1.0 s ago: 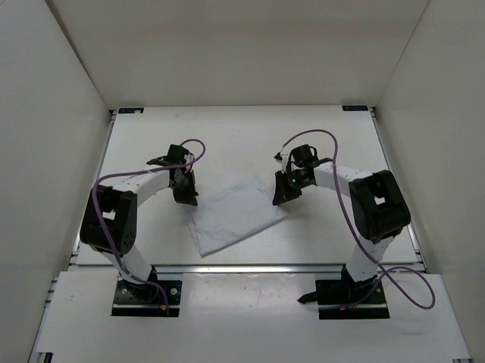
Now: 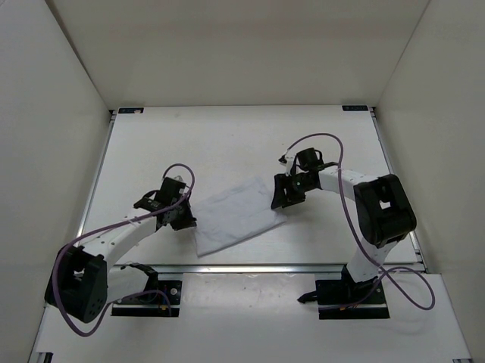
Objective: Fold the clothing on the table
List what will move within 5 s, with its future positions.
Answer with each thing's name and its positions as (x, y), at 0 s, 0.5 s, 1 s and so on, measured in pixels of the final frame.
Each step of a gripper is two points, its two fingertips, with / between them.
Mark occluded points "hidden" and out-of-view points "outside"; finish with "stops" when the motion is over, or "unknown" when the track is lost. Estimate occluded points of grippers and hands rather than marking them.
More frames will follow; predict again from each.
white cloth garment: (236, 216) (241, 211) (249, 204) (255, 200) (256, 200) (256, 199) (259, 197) (264, 191) (260, 188) (256, 187) (252, 187)
robot's left gripper: (195, 224)/(195, 224) (198, 227)/(198, 227) (215, 204)/(215, 204) (226, 201)/(226, 201) (226, 201)/(226, 201) (226, 201)/(226, 201) (219, 202)/(219, 202) (222, 217)/(222, 217) (234, 206)/(234, 206) (237, 201)/(237, 201) (234, 200)/(234, 200)
robot's right gripper: (272, 207)/(282, 206) (273, 209)/(274, 209) (285, 195)/(286, 195) (284, 196)/(286, 196) (287, 191)/(305, 194) (284, 194)/(298, 197) (290, 196)/(292, 196) (294, 186)/(296, 186) (274, 175)/(276, 175) (248, 184)/(250, 183) (232, 188)/(246, 187)

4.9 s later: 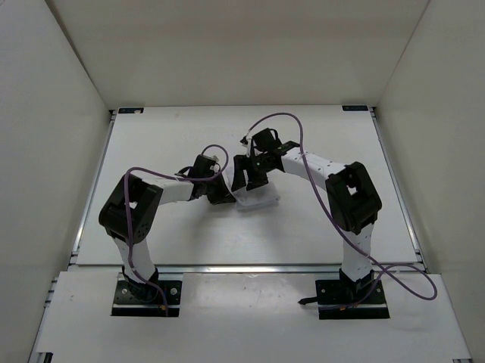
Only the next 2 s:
robot's left gripper: (234, 200)/(234, 200) (217, 189)/(217, 189) (242, 194)/(242, 194) (242, 210)/(242, 210) (203, 170)/(225, 168)
robot's right gripper: (233, 189)/(247, 189) (265, 167)/(266, 167) (270, 189)/(272, 189) (269, 196)/(270, 197) (283, 161)/(305, 163)

